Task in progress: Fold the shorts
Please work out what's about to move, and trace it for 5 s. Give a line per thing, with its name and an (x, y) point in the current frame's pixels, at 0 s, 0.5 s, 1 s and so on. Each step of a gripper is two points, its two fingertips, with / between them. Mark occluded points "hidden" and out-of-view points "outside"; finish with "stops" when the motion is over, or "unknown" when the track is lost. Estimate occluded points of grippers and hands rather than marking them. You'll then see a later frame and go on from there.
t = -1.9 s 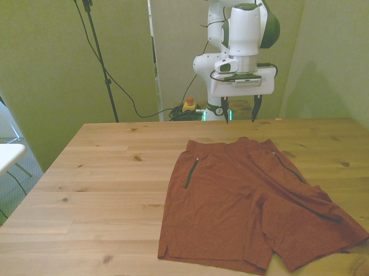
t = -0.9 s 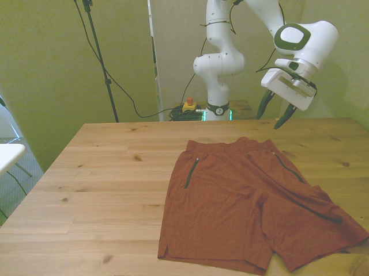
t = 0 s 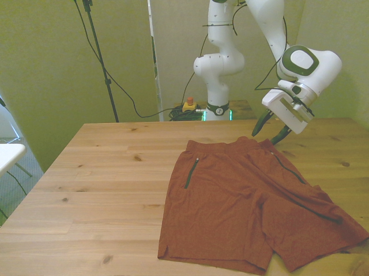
rust-orange shorts: (246, 209) (246, 209) (246, 209) (247, 207) (249, 204) (242, 201) (231, 202) (224, 203) stops
gripper: (255, 134)/(268, 145) (257, 136)/(268, 146) (262, 139)/(268, 144) (266, 140)/(268, 142) (268, 122)/(268, 122) (242, 109)/(242, 109) (203, 121)/(203, 121) (184, 138)/(184, 138) (179, 138)/(188, 139) (172, 129)/(189, 130) (230, 117)/(253, 119)

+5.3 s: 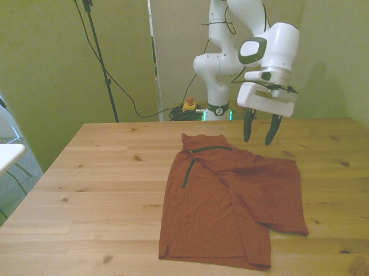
rust-orange shorts: (224, 203) (224, 203) (224, 203) (224, 203) (224, 203) (224, 203) (224, 203) (221, 203) (209, 208) (204, 204) (202, 206)
gripper: (248, 141)/(267, 143) (271, 148)/(286, 149) (270, 158)/(287, 158) (268, 162)/(286, 162) (272, 164)/(282, 164) (275, 166)/(279, 166) (277, 165)/(277, 165) (232, 144)/(232, 144) (174, 149)/(174, 149) (145, 152)/(145, 152) (130, 148)/(137, 150)

